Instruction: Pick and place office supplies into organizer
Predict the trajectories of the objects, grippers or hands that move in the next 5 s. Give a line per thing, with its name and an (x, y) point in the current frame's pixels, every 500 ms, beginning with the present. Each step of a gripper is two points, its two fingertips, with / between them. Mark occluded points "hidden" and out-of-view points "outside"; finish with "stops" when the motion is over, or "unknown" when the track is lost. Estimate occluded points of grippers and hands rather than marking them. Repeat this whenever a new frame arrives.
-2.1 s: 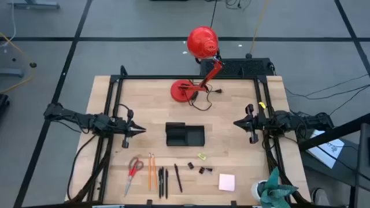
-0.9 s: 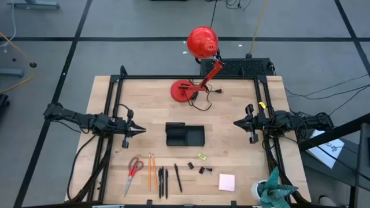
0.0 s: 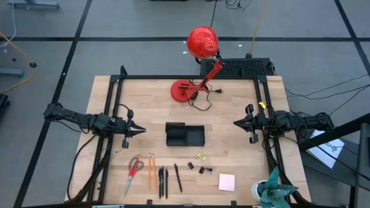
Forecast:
robot's left gripper: (146, 130)/(146, 131) (146, 130)/(146, 131) (146, 129)/(146, 131) (146, 125)/(146, 127) (143, 122)/(143, 124) (141, 119)/(142, 121) (139, 111)/(140, 113) (142, 111)/(142, 112) stops
robot's right gripper: (233, 124)/(233, 124) (233, 124)/(233, 124) (233, 124)/(233, 124) (234, 124)/(234, 124) (234, 123)/(234, 123) (234, 123)/(234, 123) (233, 122)/(233, 121) (217, 136)/(217, 131) (192, 152)/(193, 145) (189, 169)/(190, 161) (188, 172)/(188, 165)

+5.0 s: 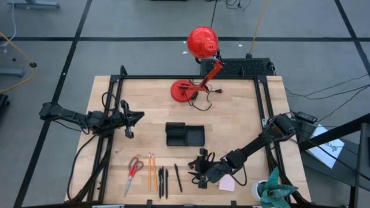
black binder clip: (191, 166) (191, 166) (191, 166) (190, 166) (187, 165) (186, 165) (187, 164) (187, 164) (187, 164) (187, 164) (185, 160)
robot's right gripper: (188, 172)/(188, 165) (190, 169)/(191, 162) (189, 166)/(190, 159) (188, 167)/(189, 162) (188, 166)/(188, 164) (187, 163)/(187, 163) (187, 166)/(187, 166) (187, 174)/(186, 167) (186, 168)/(186, 162) stops

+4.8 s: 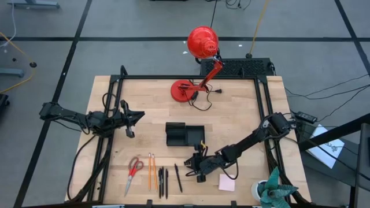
black binder clip: (187, 164) (183, 156) (180, 148) (177, 143) stops
robot's right gripper: (187, 166)/(186, 162) (185, 166)/(185, 166) (178, 149)/(178, 149) (175, 140)/(175, 140) (176, 137)/(176, 137) (178, 138)/(178, 138) (177, 139)/(178, 137) (179, 147)/(179, 142) (193, 159)/(193, 154) (195, 159)/(197, 154) (199, 157)/(203, 150)

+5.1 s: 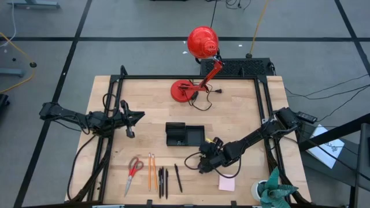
yellow-green binder clip: (202, 157) (202, 157) (202, 157) (202, 157) (199, 157) (192, 154) (184, 147) (177, 142) (175, 141) stops
robot's right gripper: (200, 156)/(204, 150) (200, 157)/(204, 151) (198, 159)/(202, 153) (200, 160)/(201, 156) (198, 159)/(199, 159) (189, 153)/(189, 153) (184, 146)/(184, 145) (177, 143)/(177, 142) (175, 141)/(175, 141) (176, 138)/(176, 138) (176, 138)/(176, 136)

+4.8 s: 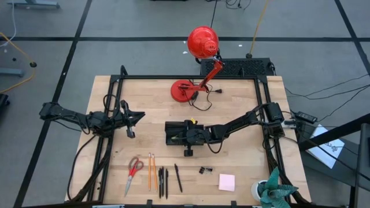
robot's right gripper: (176, 139)/(176, 137) (175, 139)/(175, 137) (188, 161)/(187, 159) (194, 169)/(194, 169) (207, 149)/(207, 149) (220, 156)/(220, 156) (208, 169)/(206, 162) (205, 177)/(202, 171) (204, 175)/(202, 171) (203, 173)/(202, 171) (201, 173)/(201, 172)

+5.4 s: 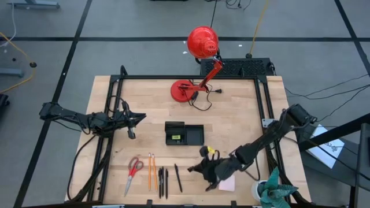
black binder clip: (190, 169) (189, 153) (189, 150) (188, 148) (180, 142) stops
robot's right gripper: (192, 168)/(192, 168) (190, 150)/(190, 150) (195, 145)/(195, 145) (179, 141)/(179, 141) (178, 139)/(178, 139) (180, 138)/(180, 138) (179, 140)/(180, 137) (179, 140)/(179, 135) (203, 151)/(204, 145) (214, 169)/(214, 163) (217, 169)/(215, 163)

